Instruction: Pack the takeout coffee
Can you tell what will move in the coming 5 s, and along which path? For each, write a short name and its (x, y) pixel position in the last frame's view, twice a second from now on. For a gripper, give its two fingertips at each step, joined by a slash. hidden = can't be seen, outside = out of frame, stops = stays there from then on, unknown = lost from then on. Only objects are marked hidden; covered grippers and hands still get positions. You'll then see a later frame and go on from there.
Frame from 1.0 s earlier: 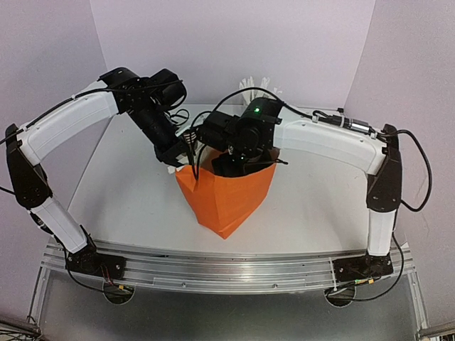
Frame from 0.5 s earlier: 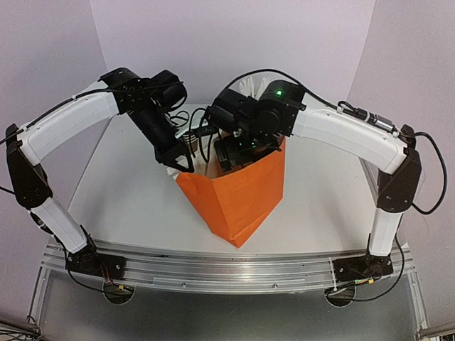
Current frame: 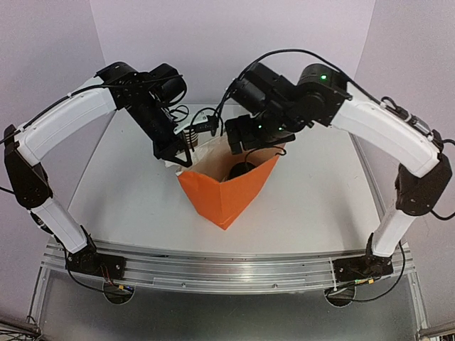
orange paper bag: (227, 180) (229, 179) (232, 189) (235, 189) (232, 188) (230, 187) stops
coffee cup with black lid: (241, 180) (242, 181) (253, 200) (244, 200) hidden hidden hidden hidden hidden hidden hidden
white wrapped straw: hidden hidden hidden (262, 105) hidden hidden hidden (264, 80) (260, 72) (258, 86) (259, 125)
left gripper: (191, 166)/(179, 163) (191, 166)/(179, 163) (196, 165)/(185, 161) (201, 162)/(191, 158) (200, 159)/(191, 156) (199, 156)/(190, 153) (198, 153)/(190, 152) (197, 152)/(189, 151) (194, 152)/(187, 151) stops
right gripper: (234, 153)/(249, 151) (229, 109)/(242, 125) (257, 92)/(269, 108) (276, 84)/(285, 83) (267, 90)/(274, 92) (258, 97)/(262, 101) (263, 88)/(266, 92) (279, 67)/(280, 70) (286, 56)/(287, 59) (291, 67)/(292, 70) (296, 100)/(297, 104)

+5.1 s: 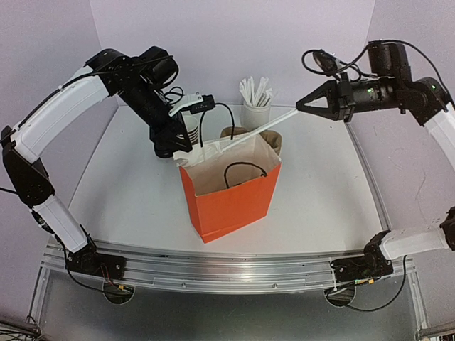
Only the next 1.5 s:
white wrapped straw: (259, 130) (238, 175) (242, 177) (242, 177)
left gripper: (191, 150)/(184, 149) (186, 140)/(180, 141) (146, 105)/(143, 109) (116, 121)/(112, 128)
right gripper: (296, 104)/(297, 108) (238, 132)/(250, 135) (267, 78)/(279, 84) (327, 130)/(337, 128)

